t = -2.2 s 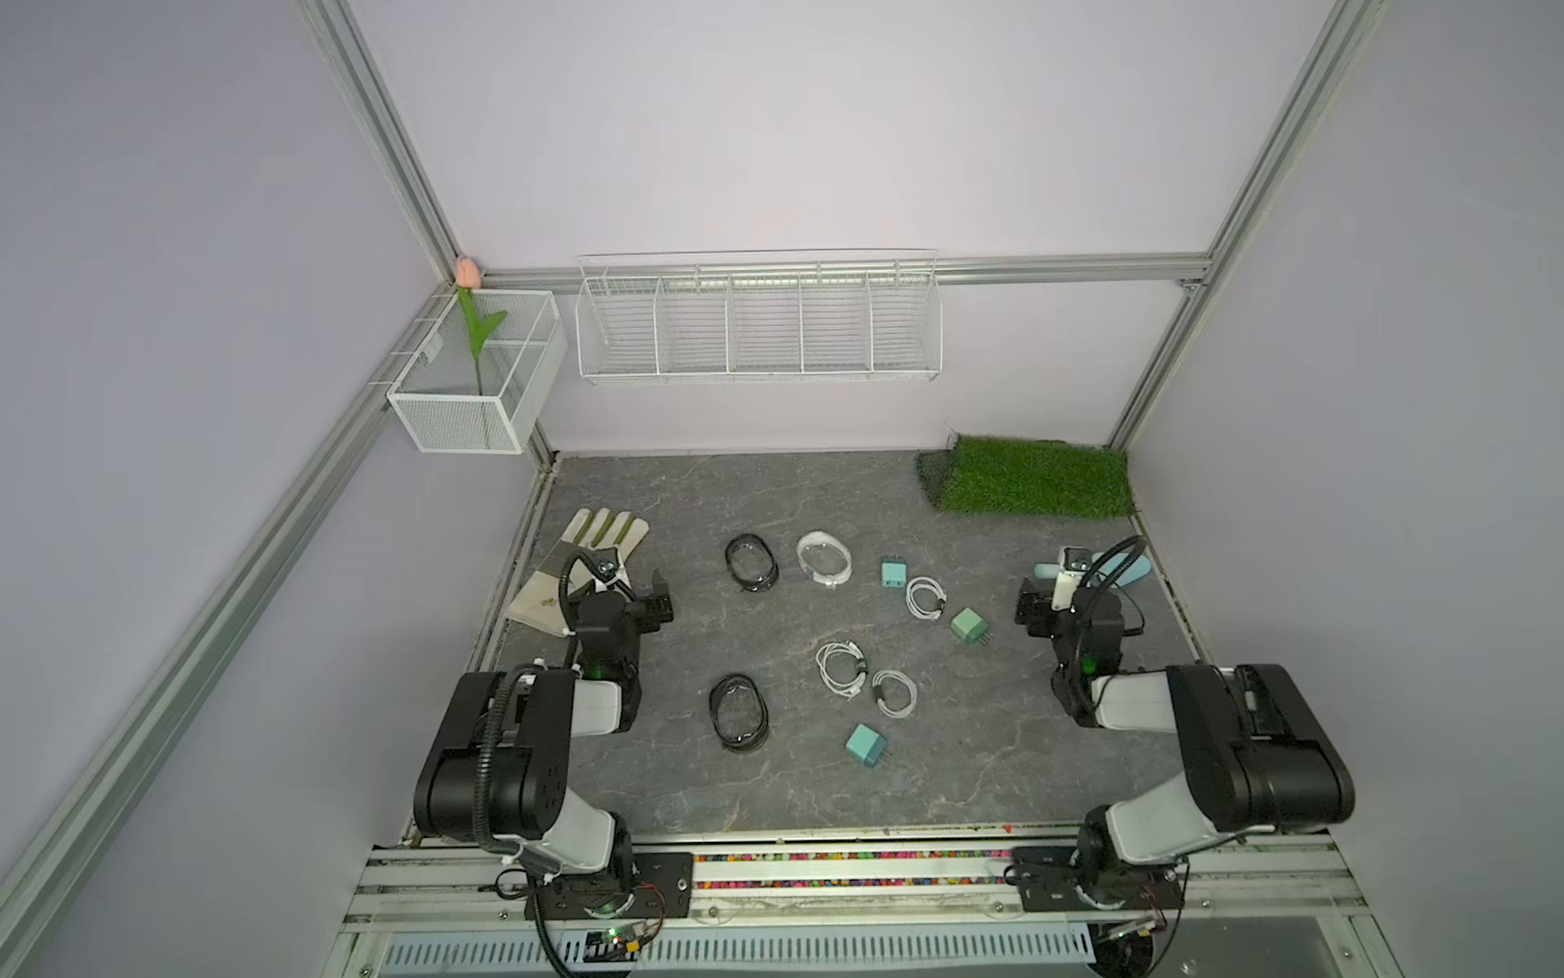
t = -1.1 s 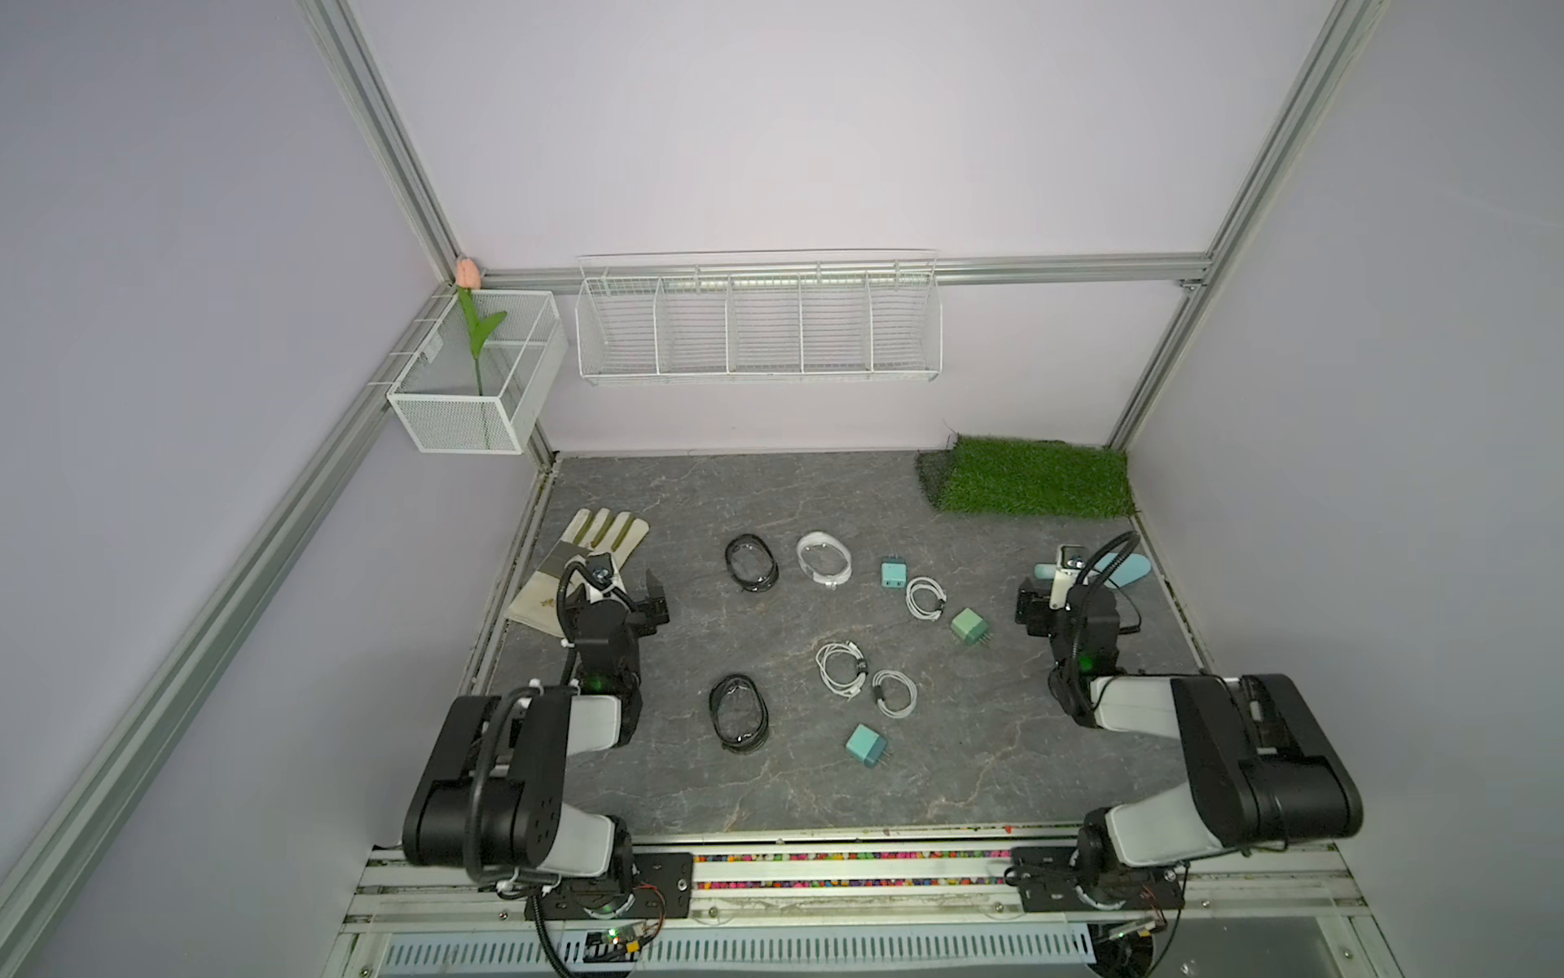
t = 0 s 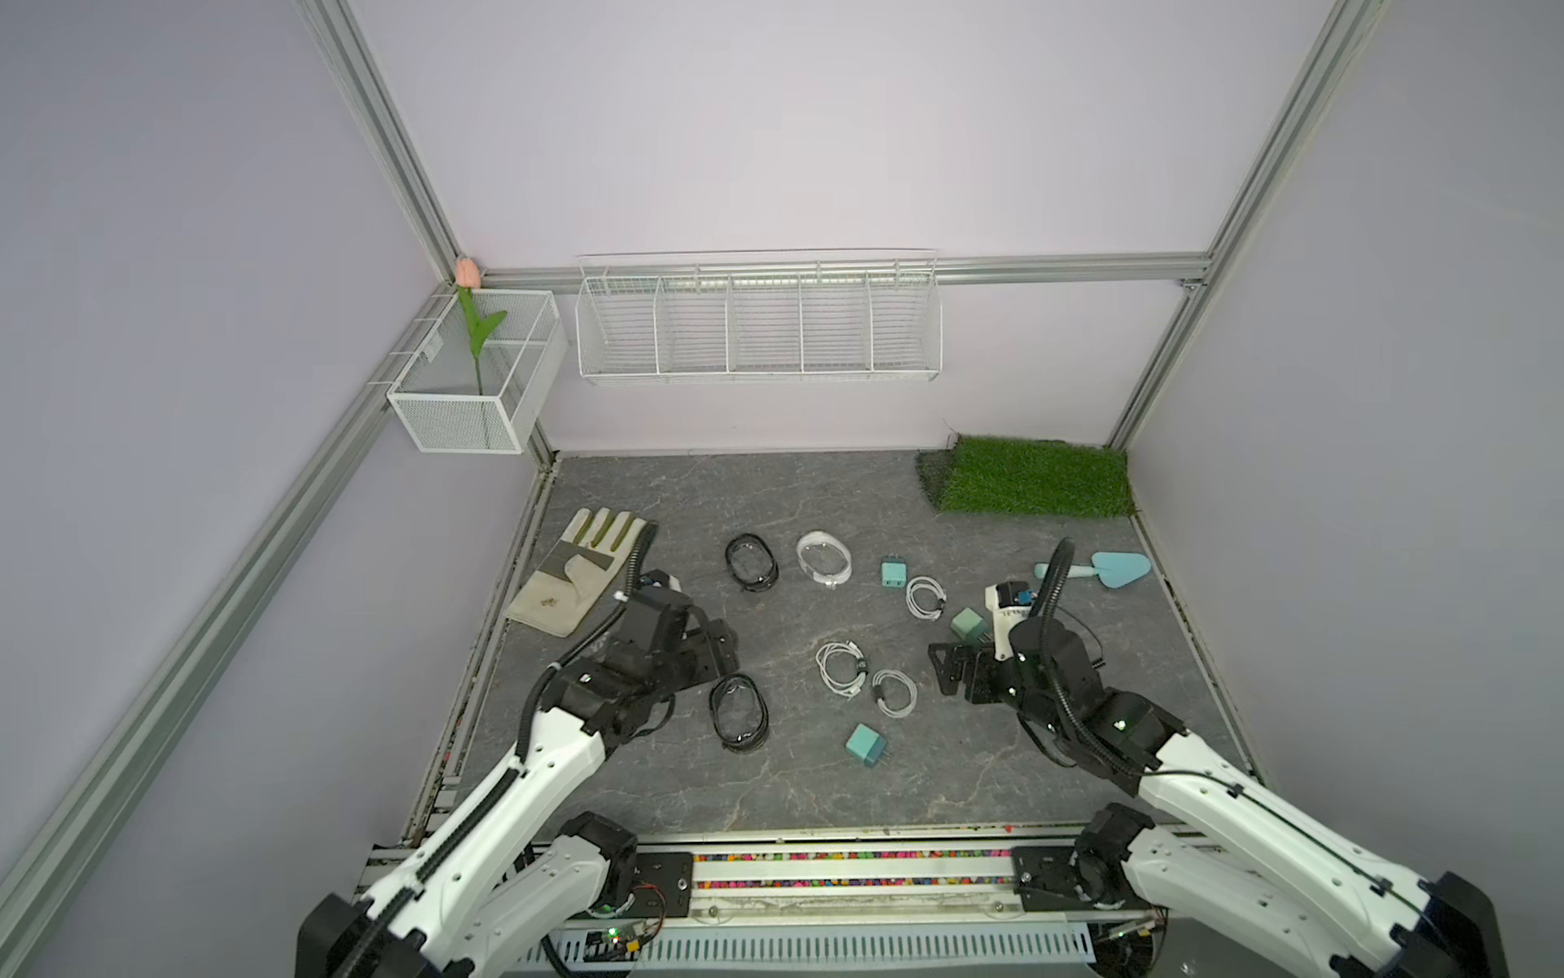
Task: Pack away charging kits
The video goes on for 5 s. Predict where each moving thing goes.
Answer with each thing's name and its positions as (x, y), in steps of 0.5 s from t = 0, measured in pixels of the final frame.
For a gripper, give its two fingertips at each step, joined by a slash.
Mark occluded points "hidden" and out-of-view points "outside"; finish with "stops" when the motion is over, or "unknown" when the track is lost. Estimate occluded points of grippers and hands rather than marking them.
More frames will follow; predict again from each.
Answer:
clear pouch with black rim: (738, 711) (738, 711) (738, 711) (738, 711) (749, 705) (777, 689) (771, 684) (760, 684) stops
left gripper: (736, 665)/(726, 631) (766, 691)/(749, 675) (783, 708)/(761, 703) (776, 710)/(759, 705) (773, 708)/(762, 702) (779, 699)/(775, 689) (767, 693)/(764, 682) (736, 690)/(733, 678) stops
right gripper: (941, 689)/(931, 648) (941, 717)/(931, 674) (942, 733)/(932, 689) (946, 733)/(936, 689) (918, 728)/(907, 684) (838, 714)/(821, 677) (801, 709)/(788, 680) (784, 705)/(782, 688) (781, 704)/(782, 690) (780, 704)/(782, 691) (801, 695)/(801, 679)

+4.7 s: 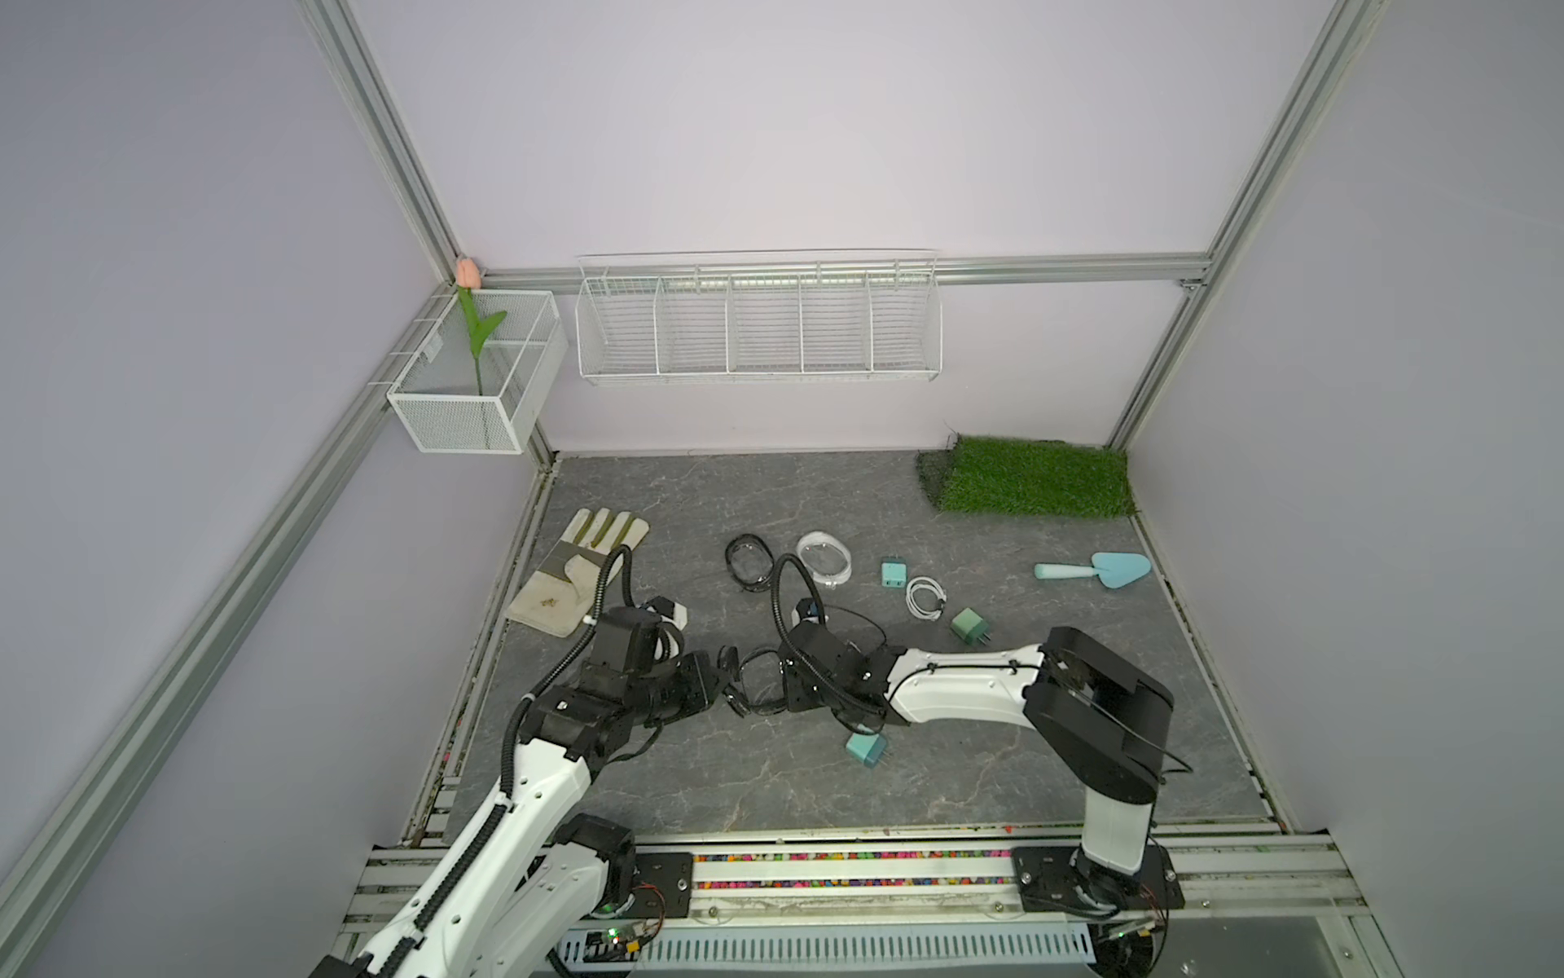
clear pouch with black rim: (753, 682) (755, 686) (758, 689) (750, 685) (750, 685) (770, 677) (785, 671) (796, 668) (804, 672) stops
coiled white cable: hidden hidden (841, 667) (841, 667) (838, 663) (825, 655) (805, 671) (806, 674) stops
left gripper: (721, 685)/(719, 675) (727, 685)/(725, 675) (733, 685)/(731, 675) (731, 680)/(728, 670) (731, 680)/(728, 670) (750, 668)/(748, 658) (769, 661)/(767, 652) (782, 658)/(779, 649) (788, 661)/(785, 651) stops
right gripper: (779, 704)/(782, 692) (815, 689)/(814, 670) (850, 675)/(845, 648) (845, 677)/(841, 658) (843, 672)/(841, 660) (830, 665)/(827, 652) (810, 677)/(807, 665) (804, 677)/(802, 665) (809, 676)/(806, 664) (808, 683)/(806, 671) (805, 689)/(802, 677)

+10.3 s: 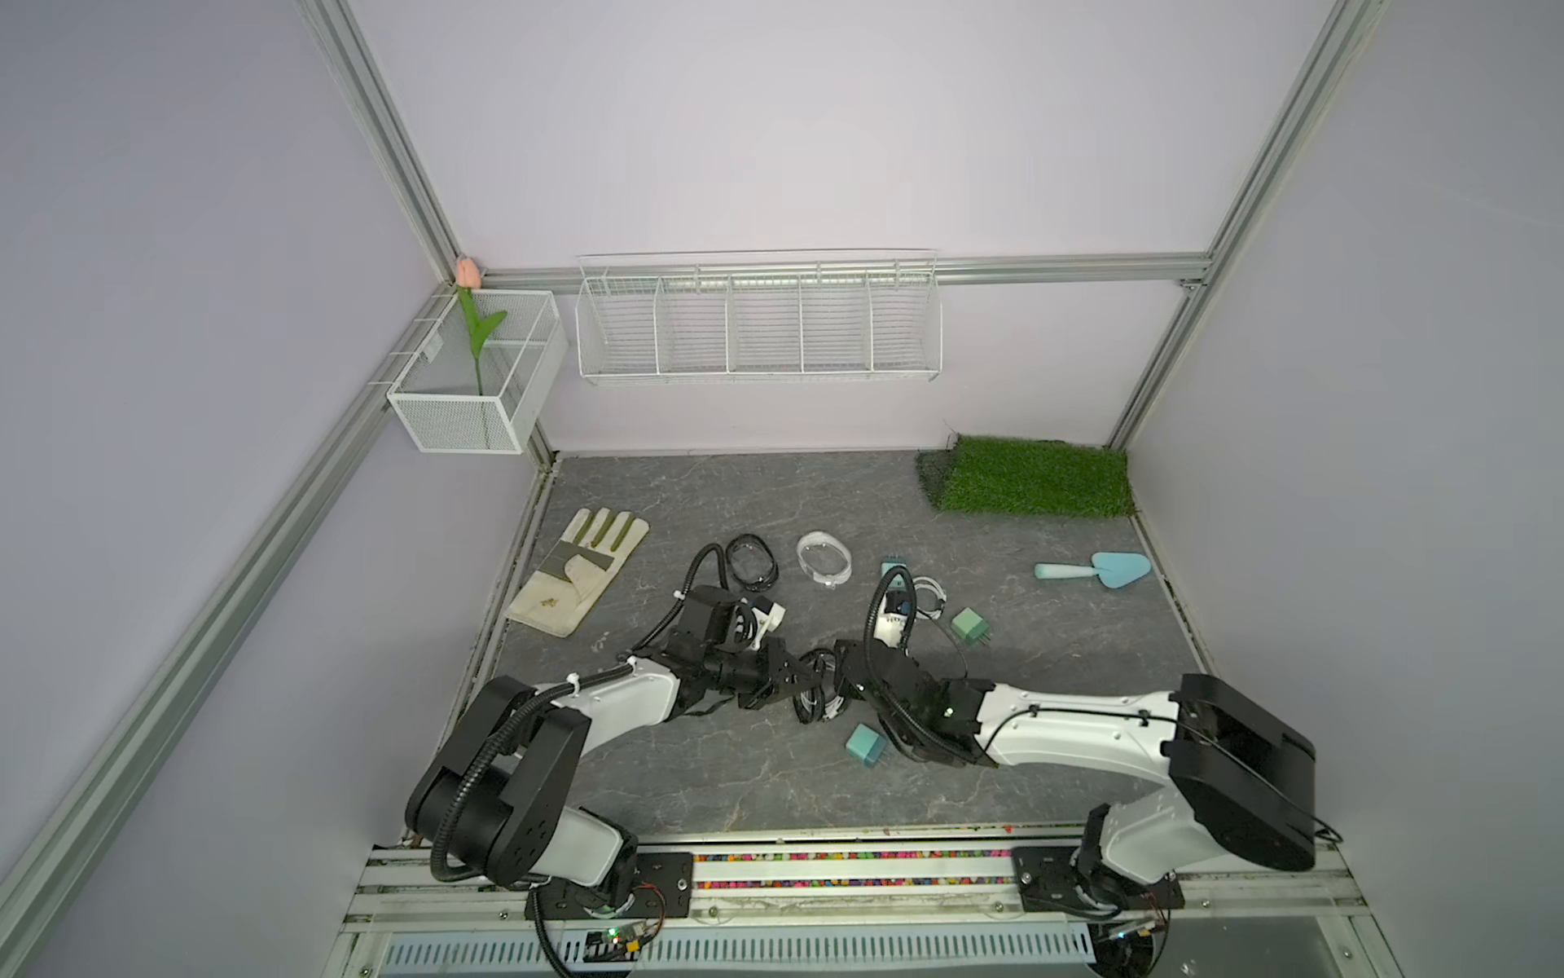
teal charger block: (865, 743) hidden hidden hidden hidden hidden hidden hidden hidden (826, 689) (819, 688)
right gripper: (833, 689)/(824, 655) (846, 725)/(833, 694) (858, 761)/(842, 733) (855, 763)/(839, 737) (841, 744)/(828, 718) (828, 724)/(818, 699) (817, 713)/(809, 688) (815, 710)/(809, 685) (826, 720)/(817, 688) (841, 752)/(825, 712) (844, 784)/(820, 744)

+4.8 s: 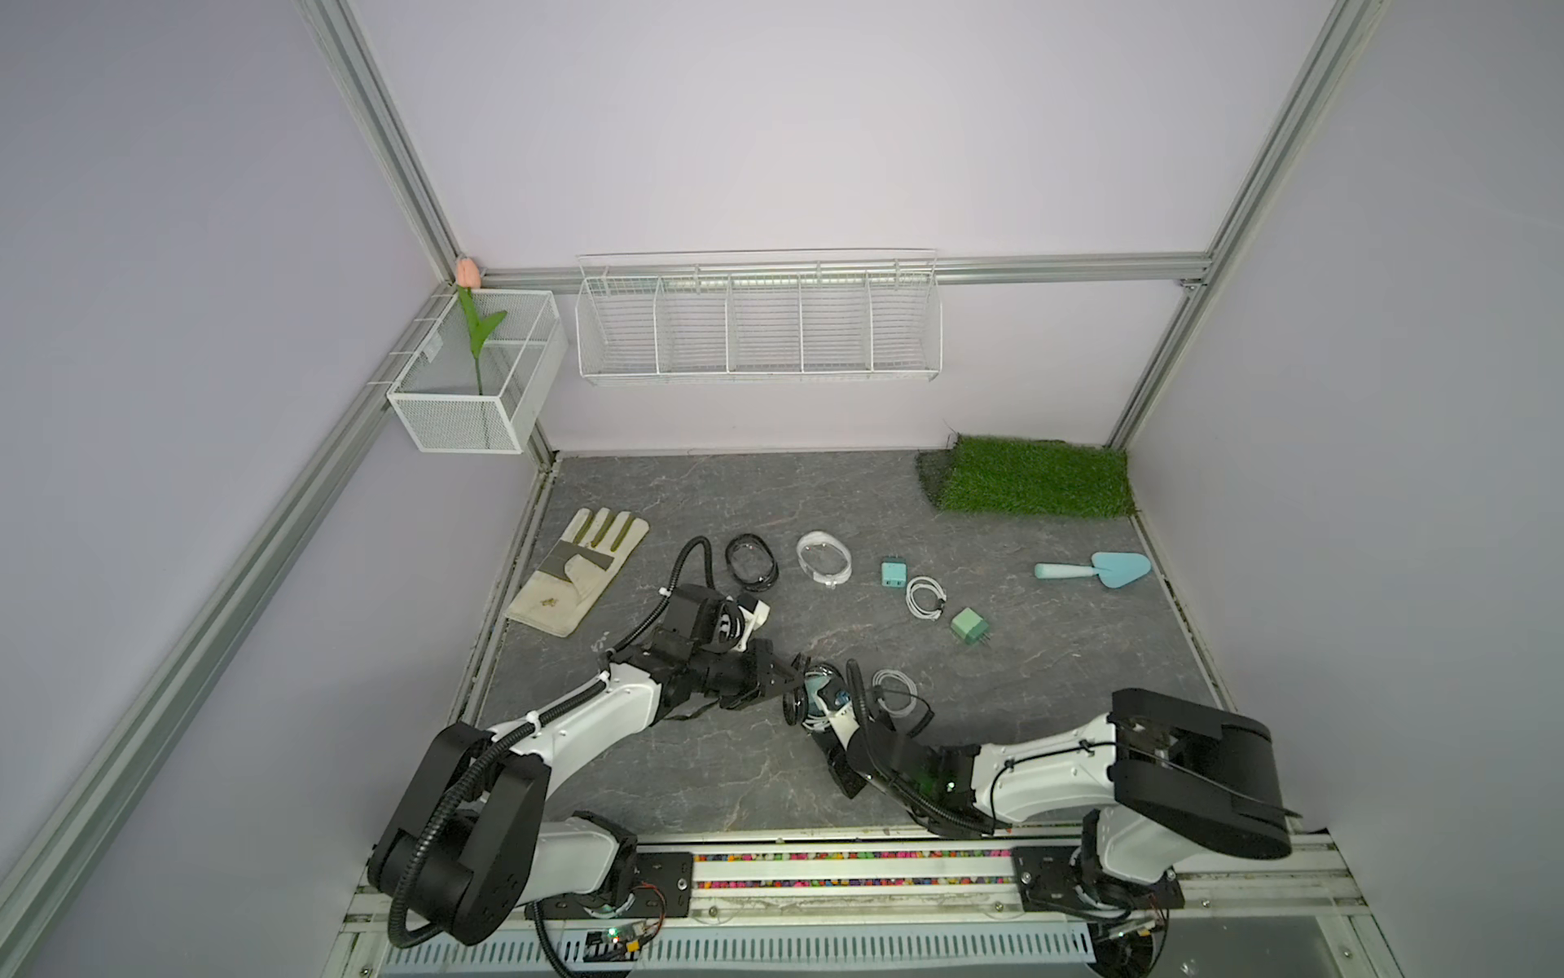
left gripper: (792, 677)/(789, 667) (789, 680)/(787, 670) (789, 680)/(787, 670) (786, 674)/(784, 664) (785, 666)/(782, 656) (792, 663)/(790, 653) (806, 663)/(803, 653) (815, 663)/(813, 653) stops
right gripper: (845, 782)/(824, 743) (841, 787)/(814, 746) (841, 782)/(819, 741) (841, 778)/(821, 736) (853, 778)/(828, 736) (853, 768)/(829, 731) (845, 753)/(827, 723) (844, 740)/(828, 716) (851, 733)/(835, 708) (859, 732)/(840, 707) (868, 733)/(845, 707)

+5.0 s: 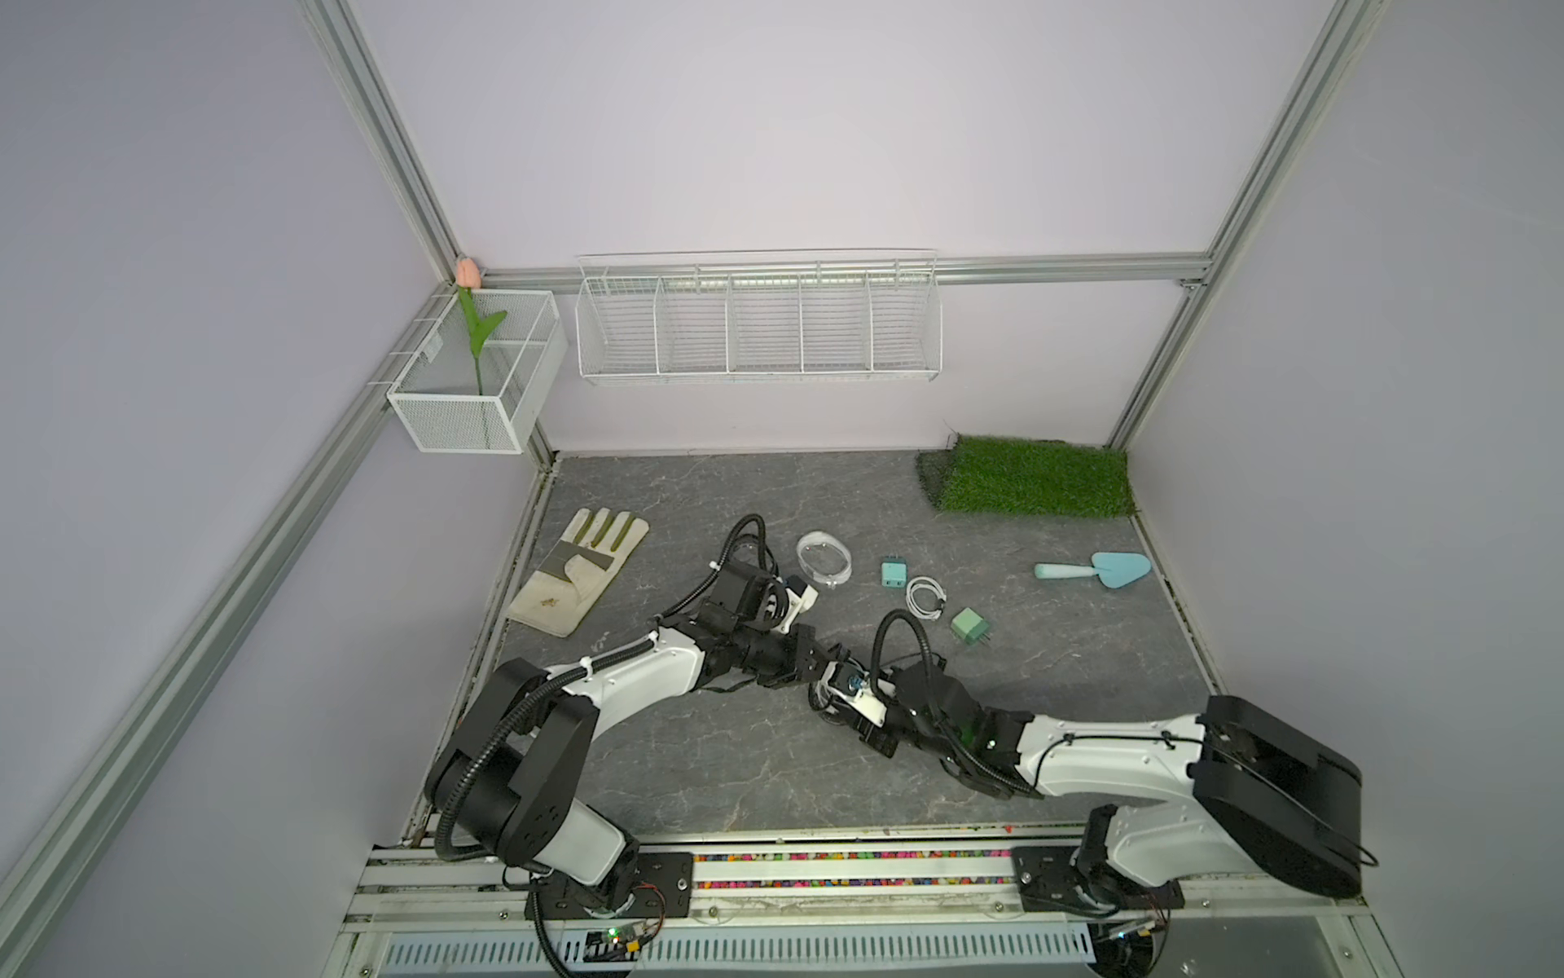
clear pouch with black rim: (838, 680) (841, 682) (841, 682) (841, 682) (849, 684) (854, 683) (851, 680) (848, 664) (845, 644) (858, 616) (836, 614)
coiled white cable: (838, 687) (841, 689) (841, 689) (841, 689) (849, 691) (852, 690) (849, 688) (846, 672) (844, 653) (858, 626) (836, 621)
teal charger block: (848, 677) (845, 679) (841, 677) (843, 677) (855, 679) (860, 676) (850, 671) (844, 654) (839, 634) (850, 609) (828, 601)
left gripper: (824, 660)/(821, 650) (815, 662)/(818, 639) (776, 655)/(799, 617) (809, 679)/(812, 646) (826, 682)/(826, 652) (832, 682)/(832, 653) (831, 684)/(831, 655) (830, 667)/(823, 638) (829, 645)/(814, 616) (824, 638)/(806, 599) (831, 626)/(821, 611)
right gripper: (868, 733)/(845, 707) (891, 740)/(868, 703) (895, 735)/(877, 688) (873, 729)/(864, 691) (872, 719)/(869, 690) (872, 709)/(874, 688) (871, 701)/(873, 685) (867, 678)/(867, 664) (862, 652)/(859, 639) (877, 623)/(872, 609) (855, 621)/(853, 606)

